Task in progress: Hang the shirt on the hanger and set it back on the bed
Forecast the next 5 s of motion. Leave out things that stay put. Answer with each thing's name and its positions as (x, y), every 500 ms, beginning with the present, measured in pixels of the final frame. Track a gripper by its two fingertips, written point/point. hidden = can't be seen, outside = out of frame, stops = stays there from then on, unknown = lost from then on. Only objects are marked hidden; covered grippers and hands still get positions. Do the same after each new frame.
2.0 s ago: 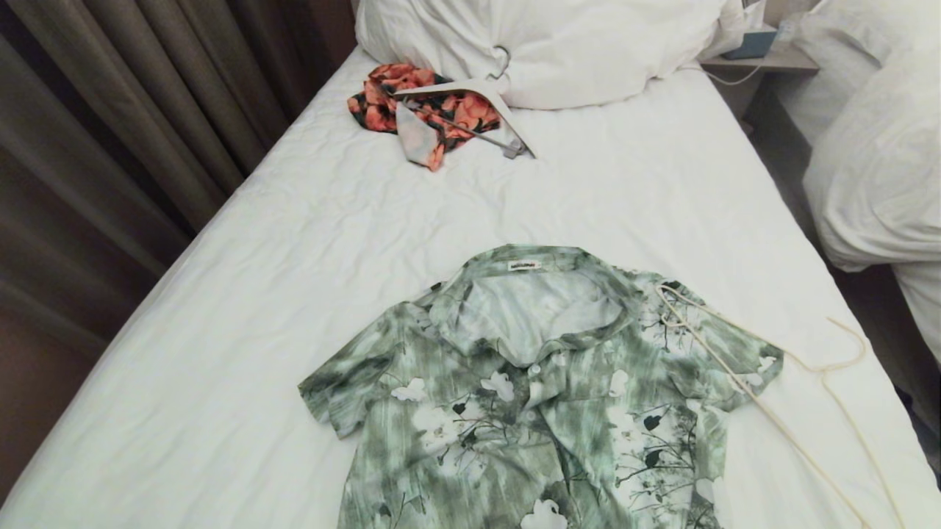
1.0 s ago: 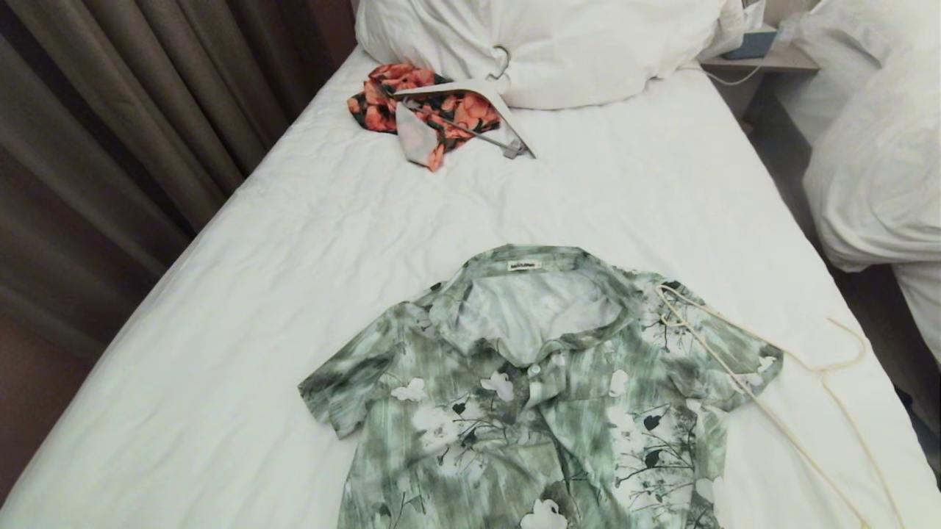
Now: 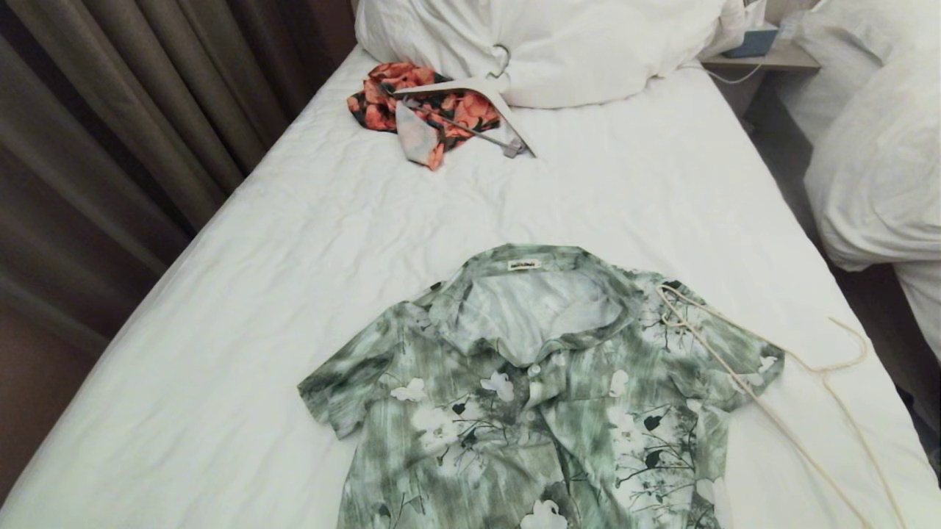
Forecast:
cream wire hanger: (800, 408) (800, 408) (800, 408) (800, 408) (800, 408) (799, 408) (797, 407) (797, 399) (801, 355) (786, 309) (766, 275)
robot's right gripper: (930, 452)/(931, 453) (924, 466)/outside (903, 442)/(926, 470) (895, 427)/(906, 451) (871, 449)/(875, 458) (841, 442)/(834, 446) (828, 438)/(822, 437) (835, 426)/(835, 426) (859, 381)/(859, 380) (842, 339)/(841, 337) (815, 297)/(814, 295)

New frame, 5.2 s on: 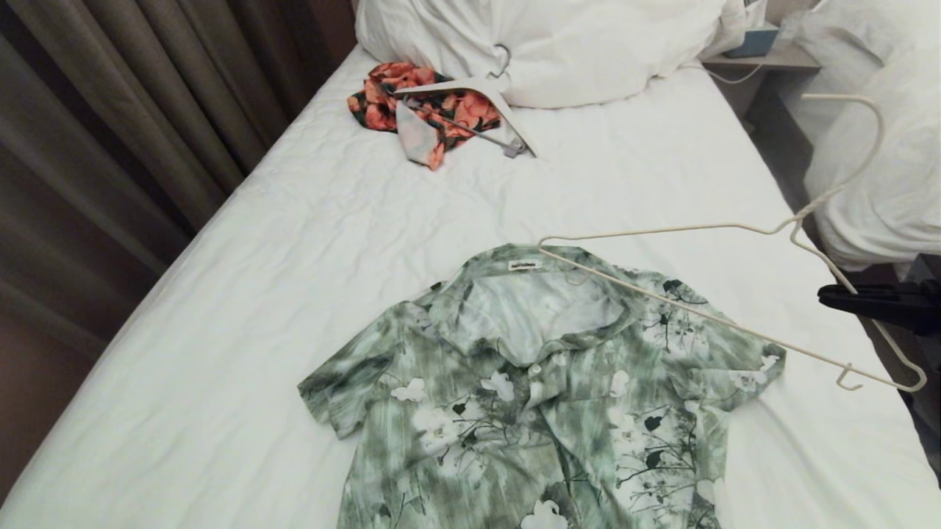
cream wire hanger: (760, 266) (744, 256) (747, 251) (750, 249) (747, 252) (742, 254) (736, 258) (721, 272) (699, 290) (686, 287) (672, 284)
robot's left gripper: outside (169, 469)/(171, 470) (390, 345)/(391, 345) (441, 323)/(457, 322) (419, 333)/(460, 330) (415, 319)/(463, 313) (422, 319)/(465, 314) (443, 312)/(444, 312) (436, 283)/(437, 283) (470, 245)/(472, 245) (504, 232)/(505, 232)
robot's right gripper: (811, 290)/(811, 288) (796, 280)/(795, 278) (800, 262)/(799, 261) (797, 266)/(797, 265) (793, 269)/(792, 268) (791, 270)/(791, 269) (790, 271)/(789, 270) (771, 277)/(770, 276) (749, 291)/(749, 290) (735, 292)/(734, 291) (731, 274)/(730, 273)

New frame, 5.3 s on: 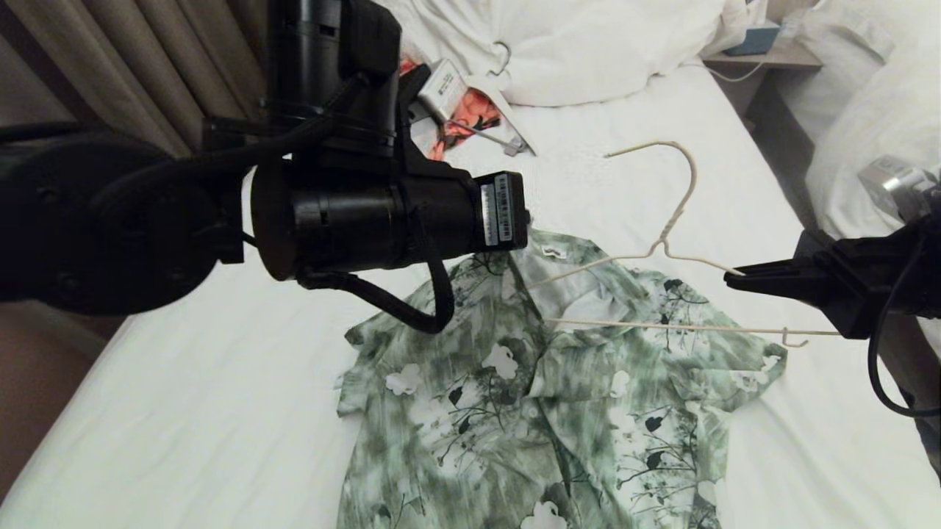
cream wire hanger: (665, 282) (665, 278) (666, 282) (644, 285) (629, 287) (627, 288) (625, 289) (626, 290) (627, 290) (628, 284) (629, 277)
robot's left gripper: (522, 219)/(523, 219) (545, 229)/(546, 229) (595, 243)/(596, 243) (630, 259)/(632, 259) (695, 296)/(697, 297) (703, 319)/(705, 319) (681, 317)/(726, 333) (625, 348)/(709, 392) (566, 377)/(636, 422) (493, 337)/(494, 338) (480, 293)/(503, 307)
robot's right gripper: (721, 274)/(720, 273) (727, 269)/(725, 267) (722, 273)/(720, 272) (695, 279)/(694, 277) (684, 280)/(683, 278) (680, 281)/(679, 279) (681, 280)/(679, 279) (683, 278)/(682, 277) (684, 279)/(683, 278) (681, 284)/(679, 282) (689, 269)/(688, 267)

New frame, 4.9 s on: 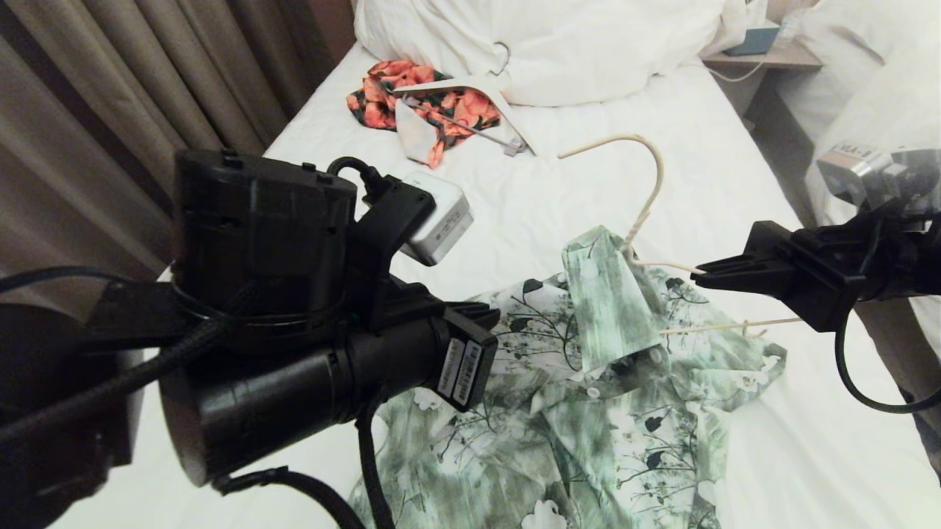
green floral shirt: (560, 397) (557, 397) (556, 397) (556, 397) (557, 398) (557, 398) (556, 398) (556, 395) (550, 386) (531, 374) (518, 363)
cream wire hanger: (629, 279) (629, 270) (627, 271) (625, 272) (624, 276) (623, 279) (620, 277) (627, 265) (634, 235) (618, 191) (520, 142)
robot's left gripper: (485, 311)/(492, 315) (456, 271)/(506, 306) (463, 251)/(529, 296) (494, 251)/(561, 302) (528, 265)/(581, 307) (554, 288)/(561, 294) (552, 284)/(559, 290) (551, 274)/(558, 280) (544, 249)/(554, 255) (516, 218)/(526, 223) (498, 198)/(504, 199)
robot's right gripper: (687, 273)/(686, 271) (688, 263)/(687, 262) (685, 265)/(683, 263) (683, 265)/(681, 263) (682, 266)/(681, 265) (679, 265)/(678, 263) (676, 264)/(675, 262) (722, 265)/(688, 242) (739, 160)/(755, 185) (789, 149)/(789, 150) (763, 218)/(764, 218)

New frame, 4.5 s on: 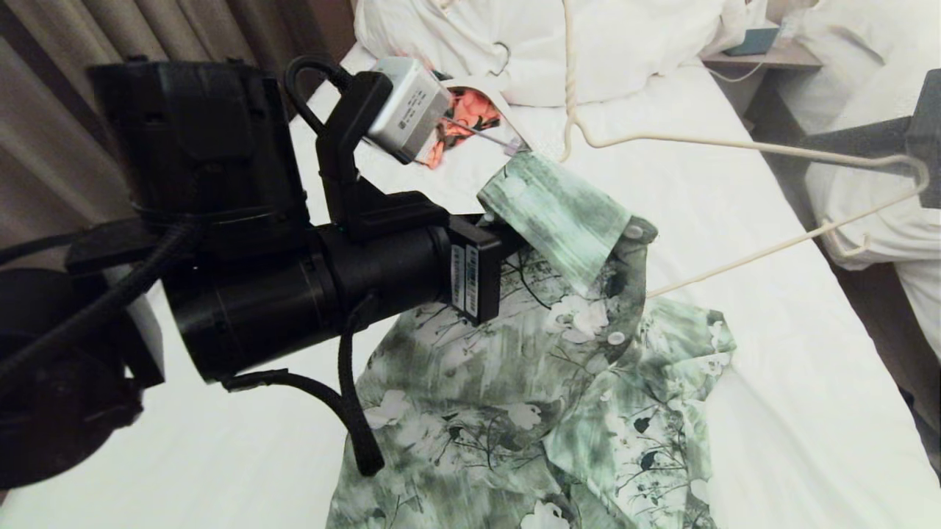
green floral shirt: (532, 375) (519, 364) (515, 360) (510, 349) (509, 344) (507, 342) (504, 340) (501, 338) (498, 335) (502, 339) (503, 341)
cream wire hanger: (625, 194) (527, 145) (509, 131) (499, 111) (494, 103) (491, 99) (488, 94) (484, 89) (481, 84) (485, 94) (488, 100)
robot's left gripper: (518, 220)/(528, 224) (499, 198)/(504, 200) (493, 192)/(498, 193) (484, 177)/(489, 178) (479, 170)/(485, 171) (478, 167)/(483, 169) (475, 164)/(480, 165) (473, 161)/(479, 162) (469, 157)/(474, 158) (474, 165)/(480, 166) (478, 169)/(483, 170)
robot's right gripper: (788, 144)/(789, 147) (764, 216)/(765, 217) (692, 259)/(693, 260) (627, 264)/(632, 267) (582, 271)/(619, 291) (549, 268)/(596, 296) (532, 273)/(580, 305) (522, 274)/(563, 302) (533, 287)/(534, 288) (565, 269)/(565, 269) (559, 284)/(565, 290)

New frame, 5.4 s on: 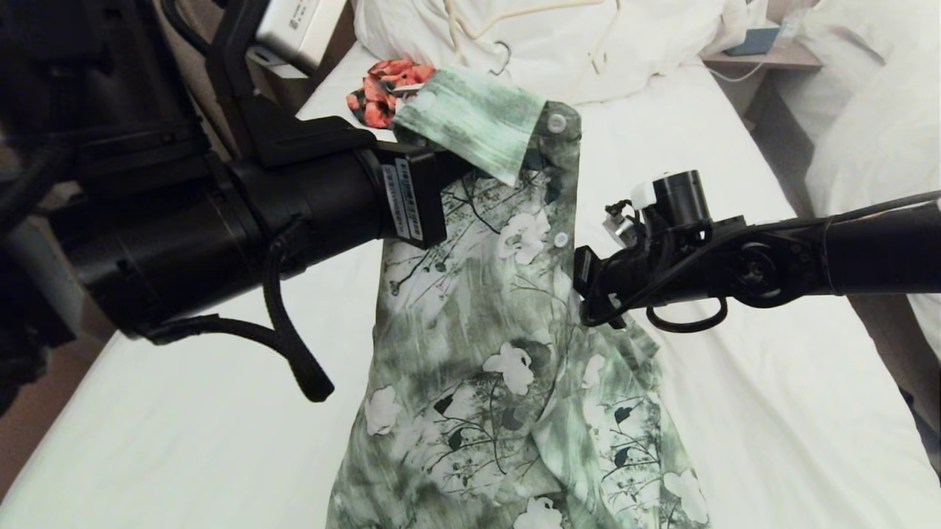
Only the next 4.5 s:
green floral shirt: (497, 335) (491, 334) (490, 333) (490, 332) (490, 332) (491, 332) (522, 348) (542, 361) (559, 374) (572, 384)
cream wire hanger: (478, 85) (471, 80) (469, 79) (468, 78) (468, 78) (472, 82) (498, 120) (520, 159) (542, 198) (559, 225)
robot's left gripper: (469, 157)/(474, 158) (460, 153)/(466, 154) (460, 152)/(465, 153) (458, 150)/(464, 151) (458, 150)/(464, 151) (461, 153)/(466, 155) (483, 177)/(488, 179) (530, 236)/(536, 238) (549, 292)/(555, 295) (546, 303)/(552, 306)
robot's right gripper: (522, 284)/(549, 308) (523, 261)/(559, 301) (513, 246)/(552, 297) (492, 265)/(533, 316) (500, 280)/(521, 307) (532, 275)/(533, 276) (592, 236)/(592, 237) (623, 212)/(624, 214) (642, 199)/(643, 201) (648, 202)/(649, 203)

